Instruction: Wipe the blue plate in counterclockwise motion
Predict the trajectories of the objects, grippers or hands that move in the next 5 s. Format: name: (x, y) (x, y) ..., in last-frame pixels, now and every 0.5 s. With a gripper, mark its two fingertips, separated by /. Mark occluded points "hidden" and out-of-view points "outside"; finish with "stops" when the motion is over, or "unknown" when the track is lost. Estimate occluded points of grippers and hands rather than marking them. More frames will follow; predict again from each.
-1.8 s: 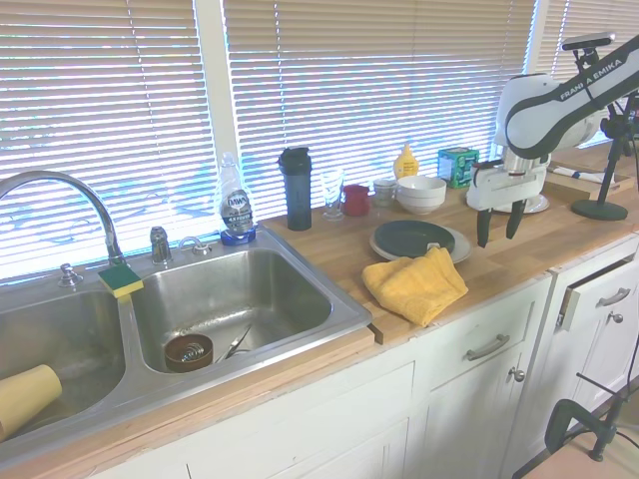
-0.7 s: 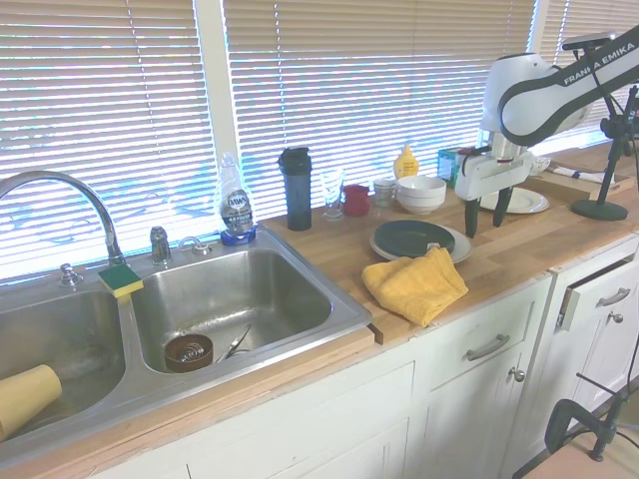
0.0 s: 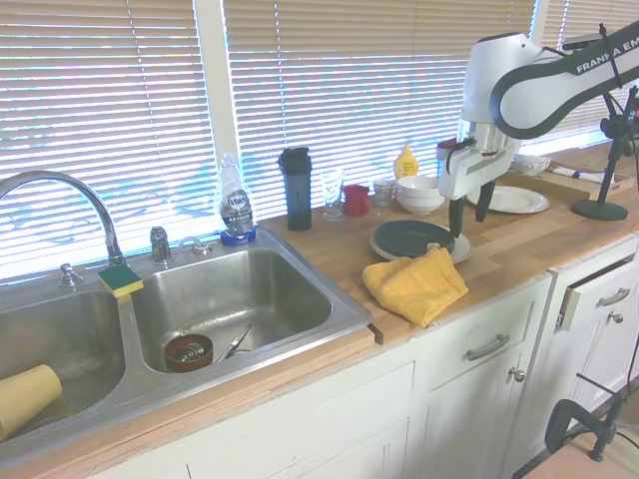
yellow towel: (415, 285) (415, 285) (415, 285) (415, 285) (415, 285) (416, 286) (417, 287) (424, 285) (443, 276) (459, 250) (444, 236)
gripper: (478, 222)/(456, 235) (458, 245)/(439, 259) (436, 261)/(419, 271) (431, 266)/(418, 275) (433, 267)/(421, 276) (432, 267)/(422, 275) (430, 270)/(426, 273) (434, 271)/(434, 272) (459, 258)/(458, 259) (469, 231)/(468, 231) (464, 199)/(463, 199)

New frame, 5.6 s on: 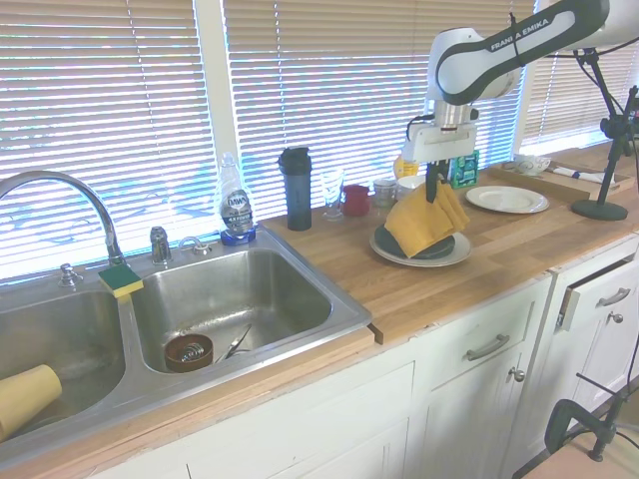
yellow towel: (425, 219) (421, 223) (416, 229) (412, 232) (402, 233) (402, 236) (420, 239) (429, 235) (415, 232) (405, 235) (417, 240)
gripper: (435, 201)/(434, 201) (429, 207)/(428, 207) (422, 219)/(421, 219) (417, 233)/(416, 233) (409, 229)/(408, 230) (409, 236)/(408, 236) (433, 240)/(432, 240) (443, 239)/(442, 239) (431, 233)/(430, 233) (414, 236)/(413, 236) (431, 243)/(430, 243)

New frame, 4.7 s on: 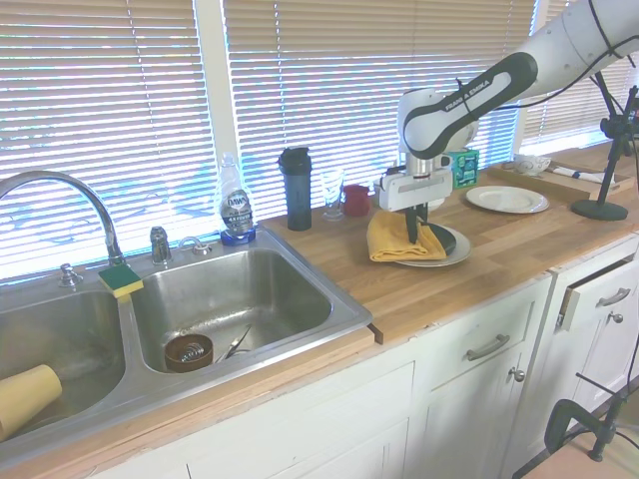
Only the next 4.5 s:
yellow towel: (403, 237) (426, 242) (430, 235) (447, 230) (464, 225) (480, 224) (491, 225) stops
gripper: (415, 239)/(414, 240) (440, 243)/(439, 243) (443, 238)/(442, 238) (444, 229)/(443, 229) (472, 213)/(471, 213) (494, 221)/(493, 221) (505, 229)/(504, 229) (508, 226)/(507, 225) (503, 226)/(502, 226) (507, 224)/(499, 225)

